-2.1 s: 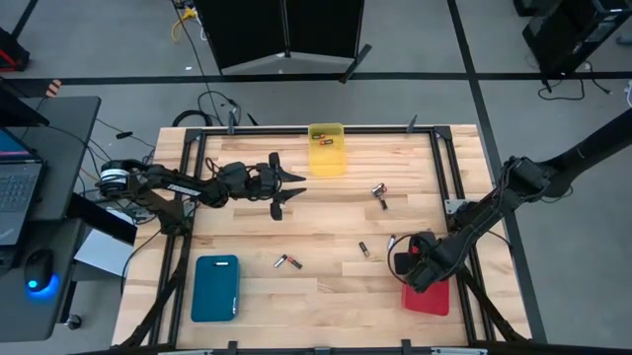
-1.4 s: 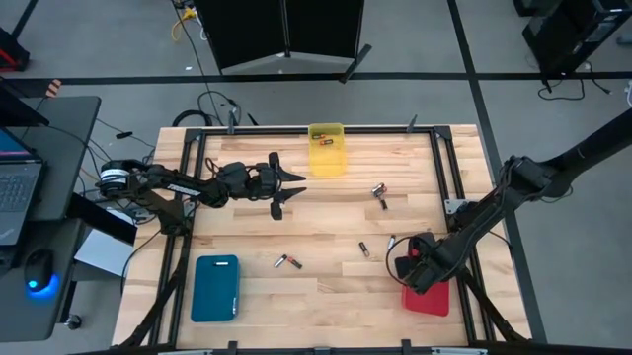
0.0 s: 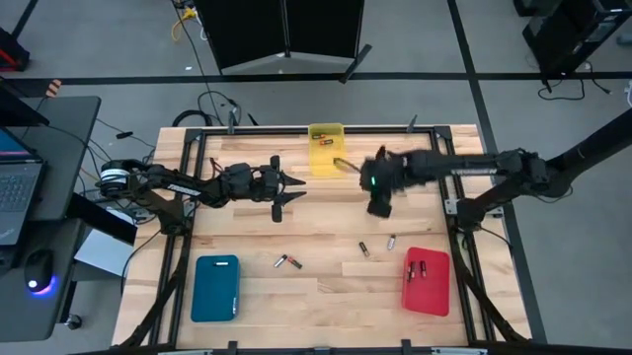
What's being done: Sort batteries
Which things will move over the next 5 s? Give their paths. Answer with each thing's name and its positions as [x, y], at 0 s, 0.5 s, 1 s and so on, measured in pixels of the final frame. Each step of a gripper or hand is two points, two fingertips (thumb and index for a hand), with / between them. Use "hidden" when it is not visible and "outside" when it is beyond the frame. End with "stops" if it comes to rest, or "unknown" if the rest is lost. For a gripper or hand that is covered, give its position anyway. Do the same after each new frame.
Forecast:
silver battery: hidden [379, 191] [379, 191] [379, 191] hidden hidden [343, 180] [318, 198] [316, 198] stops
robot's left gripper: [306, 183]/[307, 193] [306, 185]/[306, 194] [306, 185]/[306, 194] [305, 185]/[306, 195] [305, 186]/[306, 195] [305, 185]/[306, 195] [301, 183]/[301, 191] [307, 196]/[305, 205] [312, 192]/[310, 204] [319, 197]/[318, 205] [316, 200]/[316, 203]
robot's right gripper: [372, 194]/[374, 185] [378, 181]/[377, 172] [381, 187]/[380, 180] [381, 187]/[379, 180] [378, 185]/[376, 179] [373, 182]/[372, 179] [346, 184]/[346, 181] [317, 199]/[318, 196] [316, 201]/[316, 198] stops

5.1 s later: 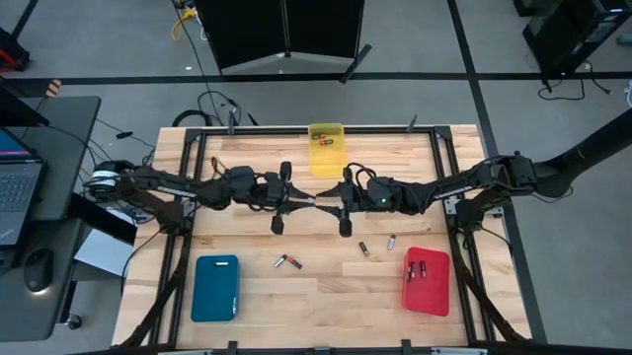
silver battery: [312, 200] hidden hidden hidden hidden hidden hidden hidden hidden [260, 279] [256, 279]
teal tray: [215, 288] [215, 288] [215, 288] [215, 288] [215, 286] [220, 284] [227, 283] [238, 282] [247, 281] [245, 280] [242, 279]
silver battery: [221, 263] [221, 263] hidden hidden hidden hidden hidden hidden hidden [257, 276] [254, 274]
silver battery: [234, 306] [234, 306] [234, 306] [234, 306] [234, 304] [236, 303] [240, 303] [247, 301] [259, 297] stops
robot's left gripper: [315, 200]/[315, 203] [296, 218]/[295, 222] [246, 249]/[247, 253] [225, 266]/[226, 269] [226, 266]/[226, 269] [226, 267]/[226, 272] [230, 267]/[230, 277] [269, 270]/[269, 271] [252, 273]/[252, 273] [235, 271]/[235, 272] [225, 265]/[225, 266]
robot's right gripper: [316, 206]/[317, 195] [319, 205]/[320, 195] [319, 203]/[320, 199] [320, 199]/[320, 198] [320, 198]/[320, 197] [320, 198]/[320, 197] [320, 200]/[320, 195] [325, 202]/[325, 202] stops

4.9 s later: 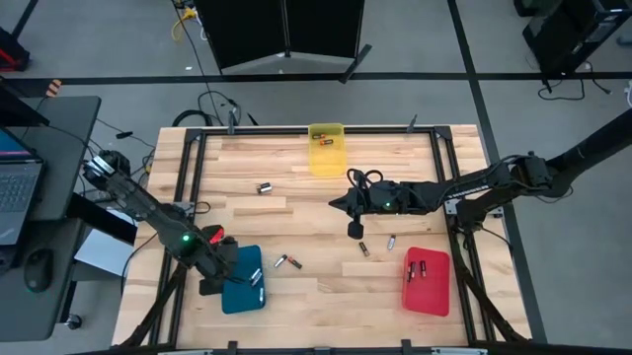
silver battery: [261, 295] [260, 294] [256, 294] [245, 295] stops
robot's left gripper: [223, 265]/[223, 265] [243, 277]/[243, 277] [230, 286]/[230, 286] [216, 278]/[216, 278] [259, 272]/[259, 272] [287, 260]/[287, 260] [292, 239]/[292, 239] [293, 237]/[293, 238] [293, 237]/[293, 237] [293, 236]/[293, 236] [294, 219]/[294, 220]
robot's right gripper: [329, 204]/[330, 204] [329, 204]/[330, 204] [330, 205]/[330, 204] [331, 206]/[331, 205] [339, 207]/[340, 205] [355, 226]/[356, 224] [359, 241]/[360, 240] [360, 249]/[365, 243] [359, 249]/[365, 242] [362, 249]/[366, 244] [365, 252]/[368, 250]

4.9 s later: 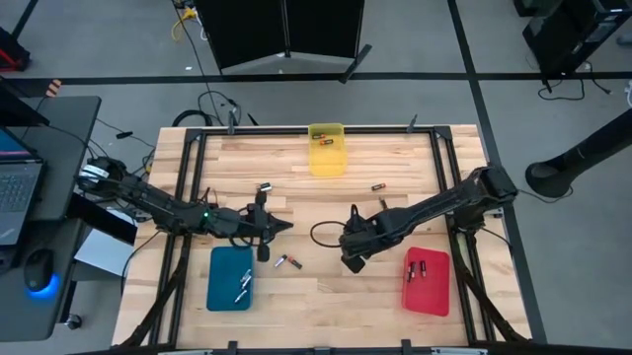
robot's left gripper: [293, 225]/[293, 225] [296, 212]/[297, 212] [299, 204]/[299, 205] [299, 203]/[299, 203] [299, 203]/[299, 203] [298, 194]/[298, 195] [296, 182]/[296, 182] stops
robot's right gripper: [362, 249]/[364, 247] [419, 280]/[422, 278] [421, 287]/[424, 286] [420, 293]/[429, 291] [416, 282]/[424, 275] [391, 220]/[392, 220] [383, 198]/[384, 192] [375, 189]/[375, 184] [378, 189]/[378, 184] [378, 184]/[378, 183] [374, 178]/[374, 177]

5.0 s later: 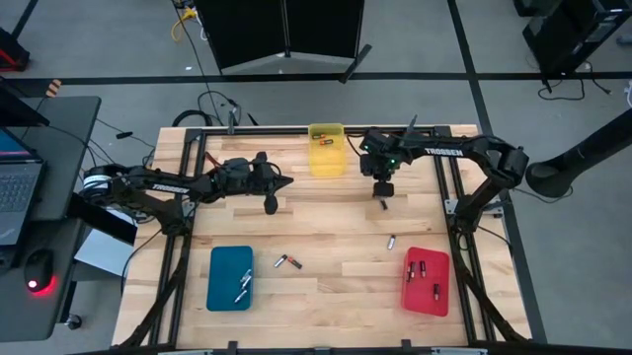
robot's right gripper: [374, 178]/[374, 177] [381, 195]/[380, 187] [382, 193]/[381, 186] [382, 192]/[381, 185] [373, 190]/[372, 182] [358, 169]/[357, 163] [355, 172]/[354, 166] [347, 162]/[347, 162] [355, 170]/[355, 170] [358, 174]/[357, 169] [356, 181]/[352, 172]

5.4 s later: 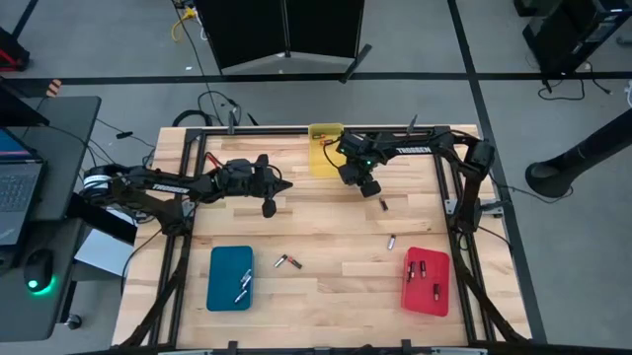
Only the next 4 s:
human hand: outside outside outside [361, 353]/[358, 345] [357, 332]/[353, 320] [355, 329]/[352, 318] [354, 326]/[352, 315] [354, 321]/[350, 310] outside
robot's right gripper: [355, 183]/[351, 176] [357, 184]/[354, 178] [355, 186]/[354, 183] [326, 149]/[326, 146] [326, 148]/[325, 146] [327, 150]/[326, 148] [326, 153]/[326, 150] [324, 151]/[323, 144] [321, 150]/[321, 150]

